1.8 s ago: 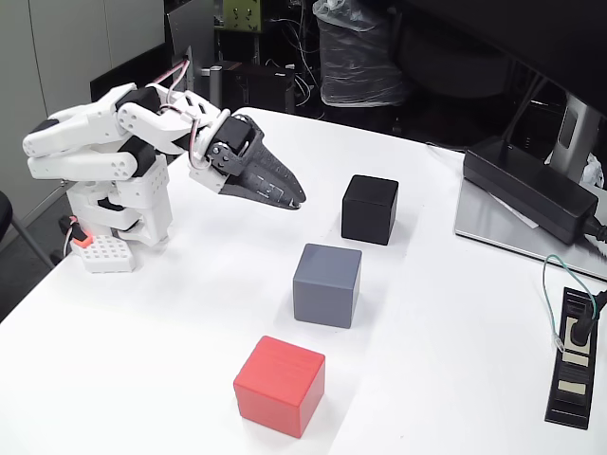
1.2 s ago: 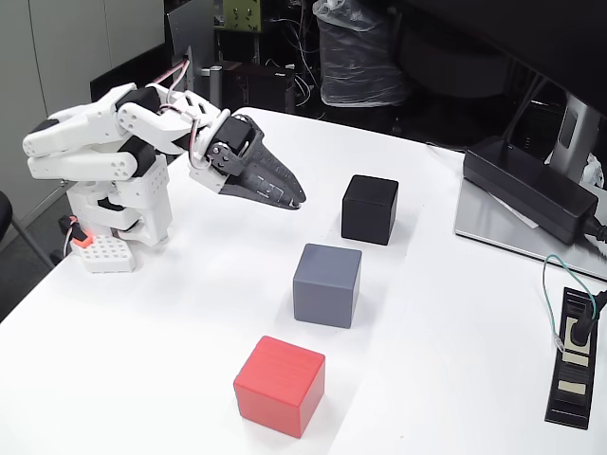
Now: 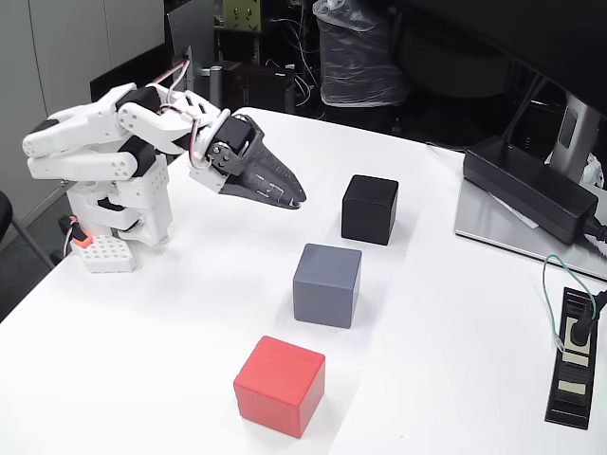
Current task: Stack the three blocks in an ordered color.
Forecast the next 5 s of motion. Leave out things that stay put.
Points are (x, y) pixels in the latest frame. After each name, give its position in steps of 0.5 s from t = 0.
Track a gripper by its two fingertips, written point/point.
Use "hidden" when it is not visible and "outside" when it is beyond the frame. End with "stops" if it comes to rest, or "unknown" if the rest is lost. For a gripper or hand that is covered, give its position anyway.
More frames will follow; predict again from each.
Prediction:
grey block: (327, 285) (327, 285) (327, 285) (327, 285) (327, 285) (327, 285) (328, 285) (328, 285) (316, 287) (286, 294) (255, 300)
gripper: (303, 207)/(306, 204) (304, 208)/(313, 198) (299, 188)/(332, 136) (272, 126)/(312, 68) (291, 176)/(359, 150) (296, 233)/(366, 237) (307, 269)/(374, 276) (303, 280)/(364, 289) (308, 279)/(360, 285) (300, 242)/(360, 247) (247, 280)/(310, 291)

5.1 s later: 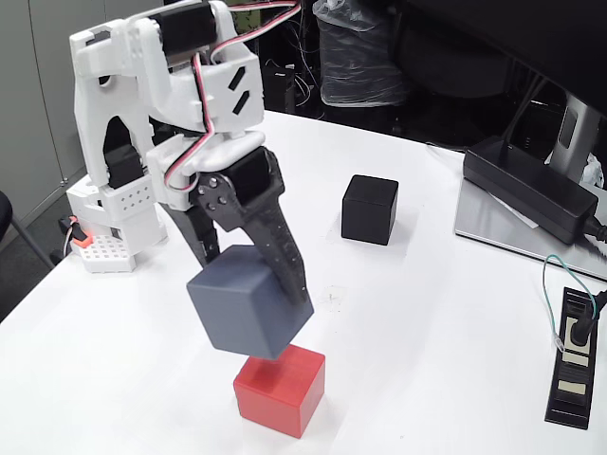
grey block: (249, 301) (243, 344) (263, 353) (282, 335) (277, 330) (271, 325) (268, 326) (270, 327) (275, 329) stops
red block: (280, 386) (280, 386) (280, 386) (280, 385) (283, 378) (286, 372) stops
gripper: (233, 289)/(295, 301) (221, 326)/(281, 347) (236, 341)/(300, 358) (257, 327)/(322, 340) (243, 317)/(307, 333) (243, 316)/(305, 332) (239, 315)/(311, 336) (247, 314)/(324, 332) (247, 309)/(352, 331) (249, 264)/(382, 257) (300, 203)/(397, 178)

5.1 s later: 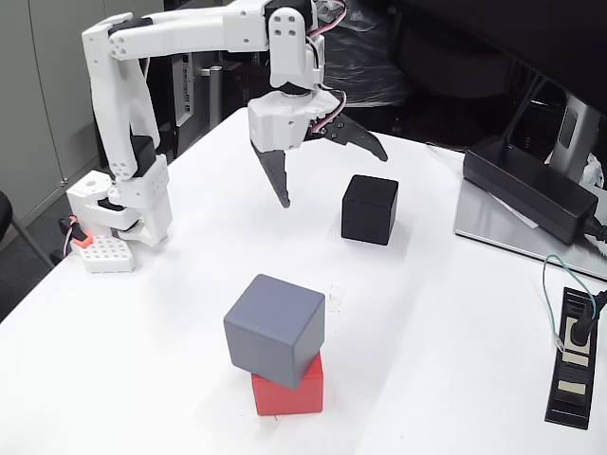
black block: (370, 209) (370, 209) (370, 209) (370, 209) (377, 203) (364, 189) (385, 181) (366, 181) (289, 199) (255, 227) (258, 255)
gripper: (292, 199)/(379, 177) (306, 173)/(391, 165) (325, 186)/(408, 184) (334, 214)/(414, 219) (352, 215)/(404, 216) (344, 199)/(391, 203) (376, 171)/(431, 170) (359, 182)/(423, 172) (266, 205)/(327, 198) (239, 237)/(299, 241) (241, 257)/(301, 269)

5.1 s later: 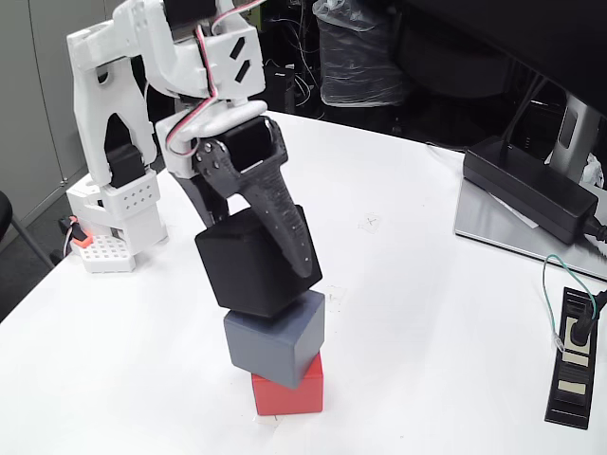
black block: (259, 261) (259, 261) (266, 266) (274, 272) stops
gripper: (241, 260)/(301, 274) (242, 263)/(302, 277) (241, 261)/(310, 278) (240, 256)/(332, 278) (226, 184)/(315, 155) (250, 121)/(270, 104) (304, 72)/(305, 72) (285, 77)/(285, 77) (312, 188)/(312, 188) (318, 194)/(318, 194) (299, 222)/(299, 222)

